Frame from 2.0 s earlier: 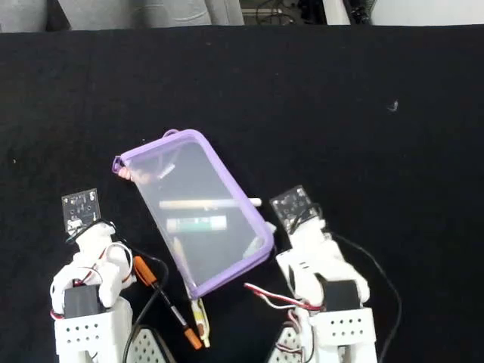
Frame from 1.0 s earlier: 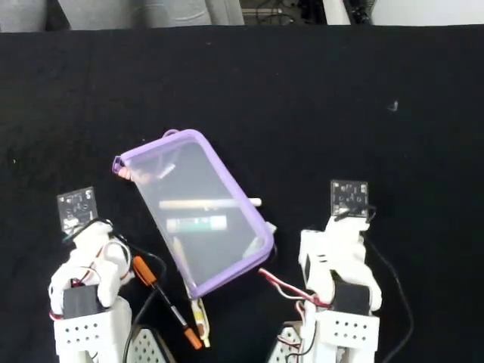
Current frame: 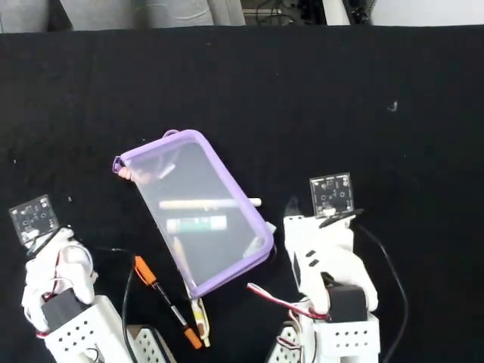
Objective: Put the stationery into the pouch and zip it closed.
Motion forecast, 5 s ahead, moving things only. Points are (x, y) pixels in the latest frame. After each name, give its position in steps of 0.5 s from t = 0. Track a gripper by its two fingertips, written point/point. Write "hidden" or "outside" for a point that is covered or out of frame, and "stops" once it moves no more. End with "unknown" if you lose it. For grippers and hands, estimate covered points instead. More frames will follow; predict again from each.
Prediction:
purple mesh zipper pouch: (197, 210) (197, 210) (197, 210) (197, 210) (197, 210) (197, 209) (198, 208) (198, 209) (201, 212) (206, 211) (215, 209)
left gripper: (60, 240)/(67, 237) (61, 233)/(69, 229) (60, 232)/(67, 228) (58, 230)/(64, 225) stops
right gripper: (293, 197)/(302, 199) (277, 172)/(294, 173) (186, 157)/(208, 147) (137, 154)/(157, 138) (127, 173)/(144, 154) (140, 158)/(157, 142) (152, 143)/(169, 130) (149, 144)/(166, 132) (128, 166)/(142, 151) (126, 173)/(135, 162) (139, 167)/(145, 161)

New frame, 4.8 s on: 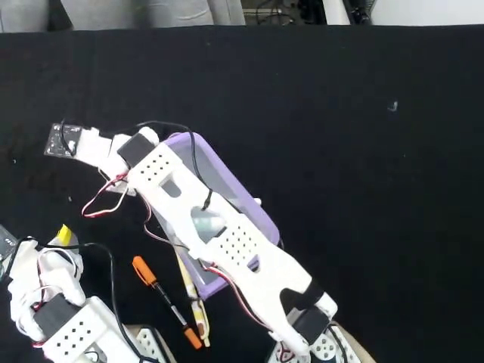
purple mesh zipper pouch: (206, 212) (229, 206) (245, 196) (245, 195) (247, 195) (251, 195) (255, 194) (262, 193) (281, 191) stops
right gripper: (128, 176)/(134, 170) (157, 153)/(163, 147) (184, 126)/(190, 121) (175, 120)/(184, 118) (168, 116)/(179, 116) (171, 120)/(181, 121) (173, 123)/(183, 126) (178, 127)/(190, 130) (191, 128)/(210, 129) (192, 131)/(211, 122) (195, 133)/(209, 122)

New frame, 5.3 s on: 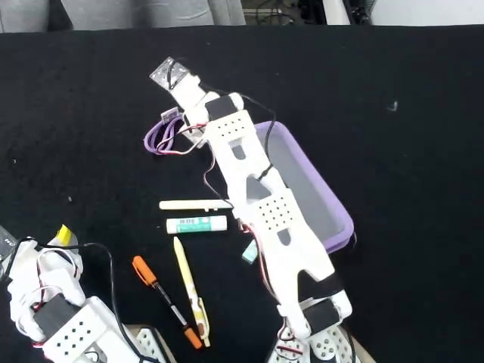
purple mesh zipper pouch: (281, 191) (281, 191) (281, 191) (262, 169) (225, 138) (191, 89) (216, 95) (240, 101) (264, 107) (265, 146) (262, 167)
right gripper: (194, 136)/(205, 125) (194, 132)/(200, 127) (191, 116)/(197, 112) (178, 71)/(186, 66) (157, 20)/(166, 14) (160, 1)/(169, 0) (205, 12)/(216, 10) (251, 22)/(262, 20) (297, 33)/(309, 30) (268, 118)/(278, 113) (238, 176)/(247, 170)

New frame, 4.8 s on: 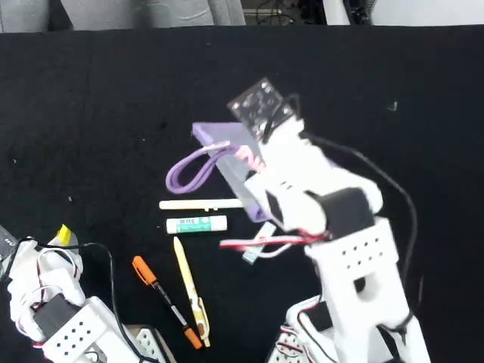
purple mesh zipper pouch: (266, 170) (255, 163) (248, 154) stops
left gripper: (58, 229)/(64, 224) (58, 230)/(64, 224) (60, 230)/(66, 225) (79, 224)/(104, 221) (114, 219)/(148, 219) (136, 220)/(166, 226) (163, 216)/(192, 226) (164, 213)/(188, 223) (170, 200)/(191, 205) (176, 200)/(205, 215) (175, 201)/(208, 217)
right gripper: (250, 169)/(259, 163) (220, 186)/(228, 180) (204, 193)/(213, 188) stops

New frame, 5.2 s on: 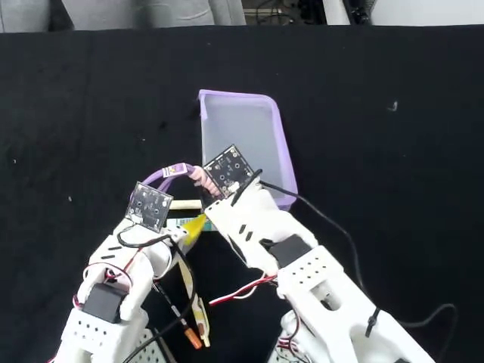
purple mesh zipper pouch: (246, 152) (246, 151) (246, 150) (247, 144) (249, 138) (239, 135) (237, 134) (225, 131) (222, 130) (226, 132) (233, 134)
left gripper: (172, 200)/(206, 214) (172, 199)/(206, 213) (176, 198)/(206, 212) (182, 191)/(205, 203) (188, 183)/(203, 194) (188, 175)/(196, 178) (185, 174)/(193, 177) (178, 171)/(185, 173) (169, 167)/(176, 170) (169, 167)/(179, 171) (174, 168)/(193, 175)
right gripper: (202, 190)/(211, 185) (200, 187)/(209, 182) (200, 186)/(209, 181) (202, 183)/(211, 179) (203, 181)/(212, 176) (201, 178)/(210, 174) (218, 172)/(227, 168) (237, 169)/(246, 165) (262, 158)/(272, 155) (268, 156)/(278, 153) (270, 157)/(280, 155)

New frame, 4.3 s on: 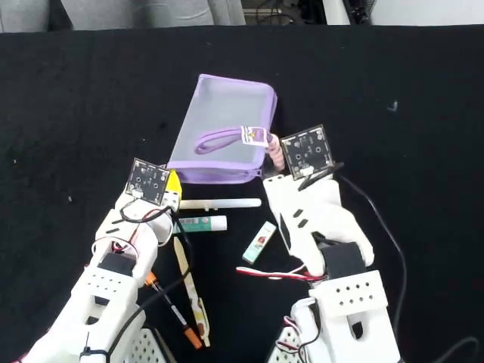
purple mesh zipper pouch: (223, 131) (230, 133) (238, 135) (242, 137) (243, 136) (245, 130) (249, 125) (219, 122) (194, 116) (180, 104) (163, 88)
left gripper: (167, 166)/(174, 169) (172, 168)/(187, 173) (178, 169)/(201, 178) (181, 171)/(209, 182) (184, 167)/(209, 180) (192, 150)/(209, 164) (195, 142)/(207, 156) (172, 137)/(182, 143) (148, 123)/(157, 128) (132, 109)/(140, 112) (117, 90)/(124, 93)
right gripper: (268, 155)/(278, 153) (269, 157)/(279, 154) (271, 159)/(280, 156) (272, 160)/(282, 157) (272, 160)/(282, 157) (272, 160)/(282, 157) (272, 160)/(282, 157) (268, 163)/(289, 155) (257, 169)/(282, 158) (249, 189)/(273, 172) (225, 213)/(245, 194)

